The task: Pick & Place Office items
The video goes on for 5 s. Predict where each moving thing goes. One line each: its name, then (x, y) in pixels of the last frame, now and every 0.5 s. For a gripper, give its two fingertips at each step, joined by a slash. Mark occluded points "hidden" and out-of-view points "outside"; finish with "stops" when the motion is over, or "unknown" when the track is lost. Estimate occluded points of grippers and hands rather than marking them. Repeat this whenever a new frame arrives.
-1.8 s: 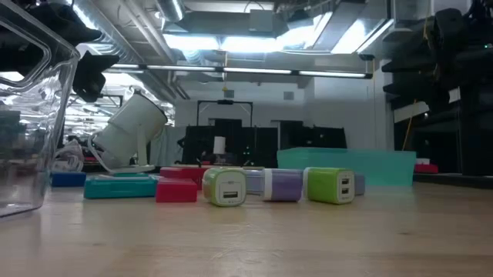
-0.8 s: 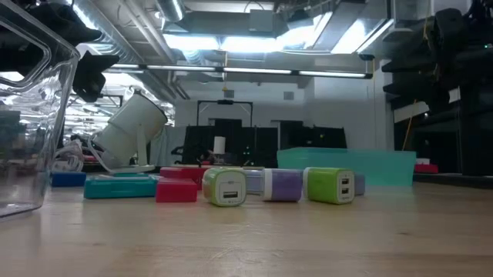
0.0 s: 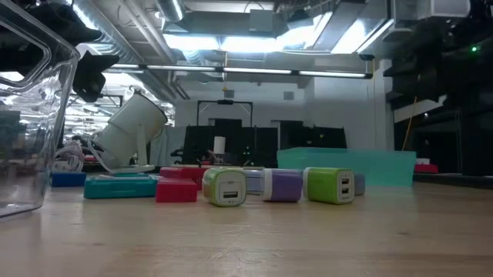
blue box: (69, 179) (69, 179) (69, 179) (69, 179) (69, 179) (69, 179) (69, 179) (69, 179) (69, 179) (68, 179) (91, 162)
robot's left gripper: (117, 60)/(101, 39) (131, 63)/(121, 49) (129, 56)/(132, 43) (134, 53)/(132, 33) (142, 3)/outside (158, 29)/(159, 22) (116, 103)/(88, 97) (103, 145)/(60, 143) (81, 174)/(33, 175) (72, 192)/(30, 195) (77, 184)/(52, 185)
robot's right gripper: (385, 76)/(396, 90) (387, 73)/(397, 94) (384, 68)/(390, 92) (386, 43)/(388, 69) (397, 9)/(392, 38) outside/(390, 9) stops

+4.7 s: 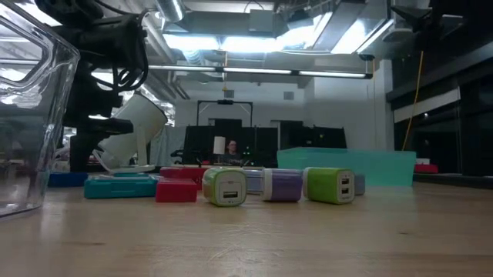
blue box: (68, 179) (106, 150) (147, 62) (82, 39) (22, 92) (14, 117) (20, 164) (23, 189) stops
clear plastic bin: (23, 112) (23, 112) (23, 112) (23, 112) (25, 109) (25, 94) (39, 107) (48, 119) stops
robot's left gripper: (68, 191)/(42, 193) (108, 155)/(89, 155) (161, 64)/(154, 45) outside outside outside outside outside (106, 9)/outside (156, 102)/(145, 96) (159, 168)/(140, 166)
robot's right gripper: outside/(390, 7) outside/(390, 7) outside/(389, 7) outside/(389, 6) outside/(389, 8) outside/(389, 8) outside outside stops

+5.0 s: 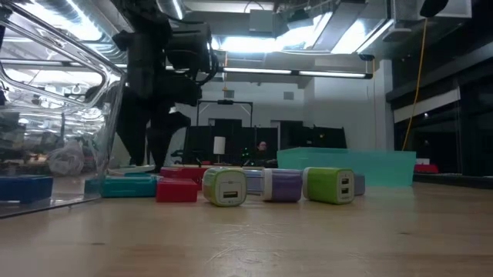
small teal box: (137, 179) (138, 179) (138, 179) (124, 163) (88, 123) (51, 83) (29, 58) hidden hidden hidden hidden
robot's left gripper: (159, 168)/(140, 166) (158, 175)/(132, 175) (147, 188)/(127, 192) (156, 166)/(152, 166) (144, 10)/outside outside outside (30, 48)/outside (149, 110)/(167, 102) (188, 155)/(204, 155) (205, 169)/(222, 171)

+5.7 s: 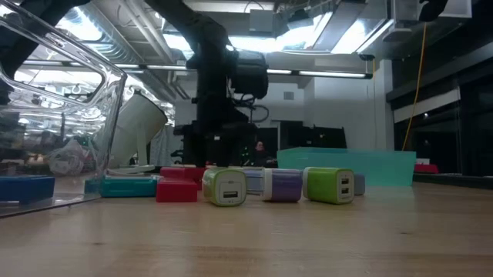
small red box: (216, 172) (216, 172) (221, 150) (209, 72) (179, 2) (14, 32) hidden hidden hidden hidden hidden
robot's left gripper: (202, 175)/(221, 178) (197, 188)/(213, 192) (207, 181)/(218, 181) (235, 70)/(243, 61) outside (98, 27)/outside outside outside outside outside (83, 74)/(98, 34)

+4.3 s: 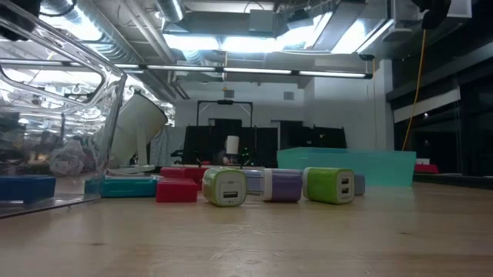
blue box: (23, 189) (23, 189) (23, 189) (23, 189) (23, 189) (23, 189) (12, 192) stops
light grey box: (135, 182) (135, 182) (135, 182) (135, 182) (135, 182) (132, 182) (129, 182) (129, 182) (128, 182) (125, 183) (123, 183)
robot's left gripper: outside (64, 25)/outside (110, 121)/(120, 99) (137, 168)/(148, 158) (139, 192)/(147, 197) (132, 196)/(135, 198) (156, 164)/(159, 163) (130, 158)/(163, 156) (103, 166)/(149, 170) (79, 204)/(127, 210) (101, 201)/(123, 203)

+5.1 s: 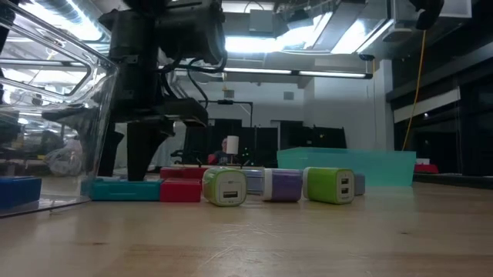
light grey box: (123, 183) (160, 91) hidden hidden hidden hidden hidden hidden hidden hidden hidden
robot's left gripper: (108, 193)/(129, 195) (161, 102)/(175, 96) outside outside (54, 52)/(49, 5) (146, 98)/(146, 80) (161, 151)/(157, 139) (160, 153)/(185, 141) (171, 154)/(216, 149) (168, 193)/(218, 188) (159, 194)/(211, 192)
robot's right gripper: outside outside outside outside outside outside/(387, 1) outside/(386, 2) outside/(385, 0) outside outside outside

